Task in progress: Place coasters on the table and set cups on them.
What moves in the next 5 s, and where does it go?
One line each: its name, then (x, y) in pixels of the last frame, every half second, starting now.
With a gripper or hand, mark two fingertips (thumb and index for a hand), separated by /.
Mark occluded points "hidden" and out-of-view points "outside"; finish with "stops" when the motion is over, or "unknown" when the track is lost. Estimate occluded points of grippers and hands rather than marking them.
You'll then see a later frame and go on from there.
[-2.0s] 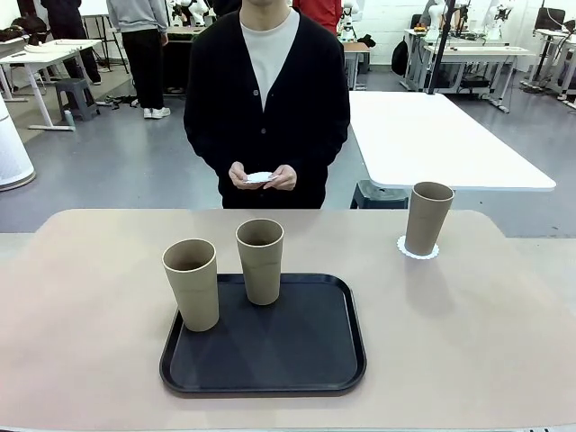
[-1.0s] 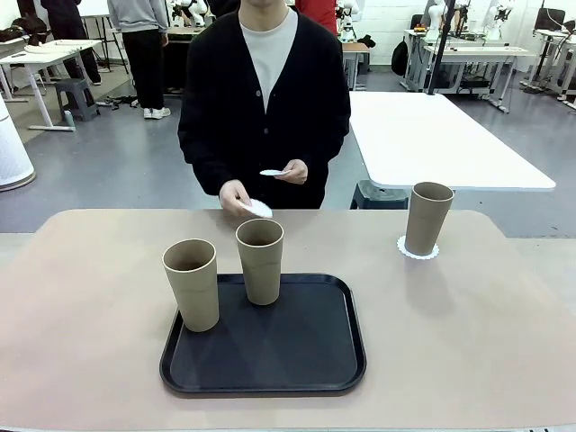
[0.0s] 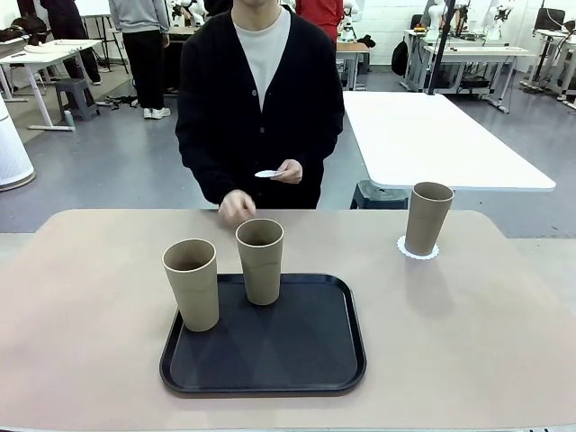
white scalloped coaster: (268, 174) (252, 178) (250, 179) (254, 179) (259, 178) (263, 176) (267, 175) stops
hand on the left: (254, 213)/(246, 220) (248, 175)/(246, 183) (247, 177)/(245, 185) (250, 177)/(247, 185) (257, 176)/(253, 184) (262, 174)/(258, 182) (266, 173)/(264, 181) stops
hand on the right: (277, 171)/(271, 178) (258, 175)/(255, 182) (256, 177)/(254, 184) (258, 177)/(256, 184) (264, 177)/(262, 183) (268, 175)/(267, 182) (272, 173)/(273, 181) stops
robot's right gripper: outside outside outside (483, 177)/(481, 169) (395, 206)/(384, 219) (384, 213)/(375, 227) (378, 206)/(371, 224) (338, 213)/(337, 241) (308, 229)/(311, 257) stops

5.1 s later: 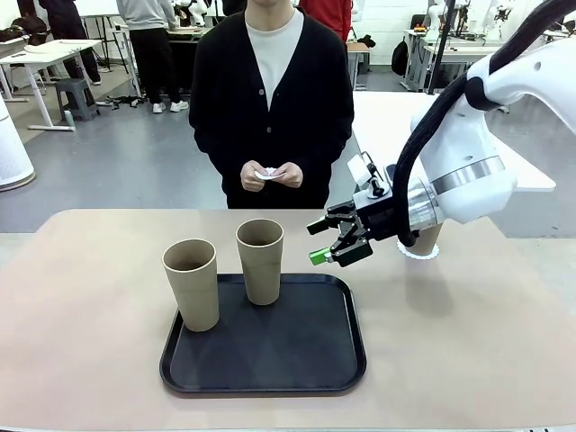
tan plastic cup: (260, 261) (260, 261) (260, 261) (260, 261) (260, 261) (260, 261) (260, 261) (259, 259) (253, 250) (244, 235) (222, 199)
robot's right gripper: (309, 234)/(311, 261) (304, 245)/(306, 272) (295, 254)/(298, 282) (285, 257)/(287, 285) (273, 260)/(276, 288) (270, 262)/(272, 290) (262, 267)/(265, 295) (252, 274)/(252, 281) (255, 264)/(259, 287) (235, 235)/(238, 257) (218, 198)/(219, 220)

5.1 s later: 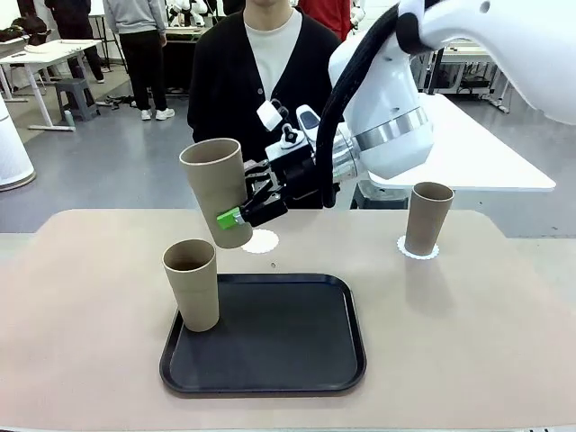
tan plastic cup: (218, 192) (218, 188) (263, 163) (255, 161) (251, 160) (253, 166) (264, 182) (260, 190) (259, 199) (259, 205) (257, 210)
robot's right gripper: (219, 202)/(220, 223) (220, 199)/(221, 221) (259, 174)/(260, 190) (249, 172)/(250, 185) (249, 170)/(249, 182) (249, 173)/(250, 186) (259, 190)/(263, 203) (252, 198)/(258, 211) (254, 206)/(259, 219) (252, 214)/(257, 227) (251, 216)/(256, 228)

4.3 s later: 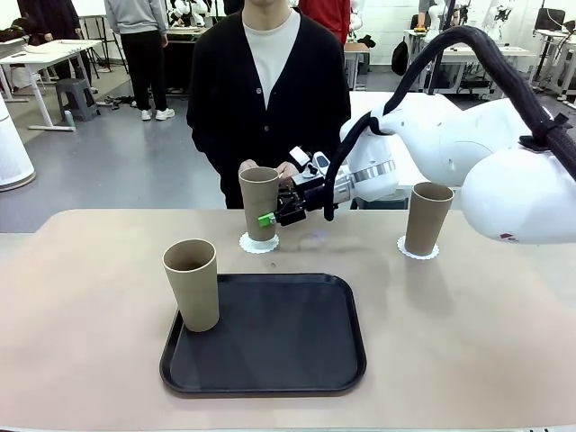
tan plastic cup: (259, 203) (258, 208) (256, 212) stops
robot's right gripper: (254, 210)/(258, 223) (251, 216)/(256, 229) (251, 218)/(256, 230) (251, 218)/(257, 231) (252, 220)/(258, 234) (253, 222)/(260, 236) (253, 223)/(261, 236) (255, 224)/(263, 237) (261, 223)/(269, 236) (273, 212)/(280, 225) (313, 183)/(307, 195)

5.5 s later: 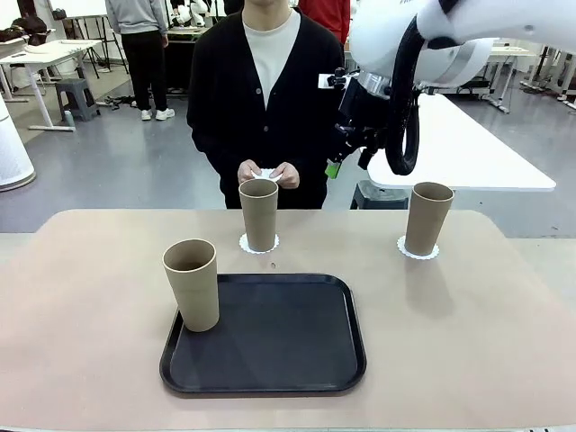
white scalloped coaster: (266, 175) (266, 175) (266, 175) (266, 175) (266, 176) (266, 176) (265, 177) (265, 177) (265, 178) (242, 189) (186, 217)
hand on the left: (260, 173)/(260, 182) (261, 173)/(260, 182) (261, 173)/(260, 182) (261, 174)/(260, 182) (261, 174)/(260, 182) (260, 174)/(259, 183) (259, 175)/(259, 183) (259, 175)/(258, 183) (259, 175)/(258, 184) (237, 187)/(234, 192) (183, 215)/(172, 214)
hand on the right: (271, 175)/(275, 182) (271, 175)/(275, 182) (271, 176)/(275, 182) (271, 176)/(275, 182) (271, 176)/(275, 183) (270, 176)/(274, 183) (270, 177)/(274, 183) (269, 177)/(273, 183) (269, 178)/(273, 184) (268, 175)/(270, 182) (265, 167)/(263, 176)
robot's right gripper: (359, 170)/(330, 177) (365, 168)/(329, 173) (367, 169)/(331, 174) (367, 169)/(331, 174) (407, 177)/(371, 166) (470, 175)/(458, 145) (502, 178)/(508, 141) (523, 199)/(528, 159) (546, 230)/(551, 187) (551, 234)/(556, 190) (551, 234)/(556, 191)

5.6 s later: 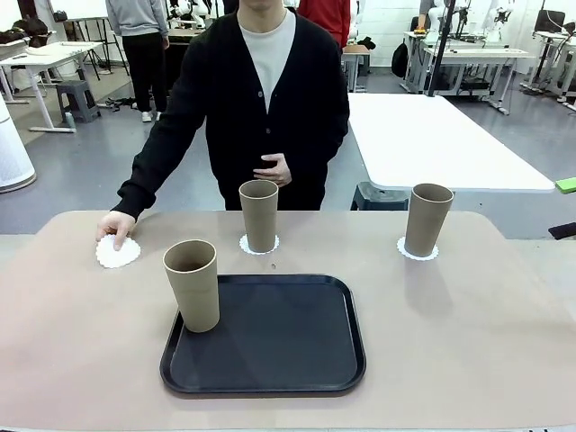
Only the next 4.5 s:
hand on the left: (117, 248)/(98, 240) (170, 224)/(153, 224) (252, 181)/(251, 193) (253, 179)/(249, 191) (254, 180)/(252, 192) (266, 179)/(266, 192) (276, 178)/(275, 193) outside outside outside
hand on the right: (262, 158)/(254, 170) (257, 159)/(249, 173) (247, 164)/(242, 176) (241, 168)/(239, 178) (244, 169)/(244, 181) (256, 171)/(256, 183) (270, 179)/(269, 190) (276, 202)/(281, 213) outside outside
robot's left gripper: outside outside outside (22, 137)/(27, 146) (45, 190)/(52, 170) (52, 225)/(60, 198) (50, 221)/(58, 194) (81, 247)/(107, 209) (111, 279)/(129, 243) (117, 295)/(136, 260)

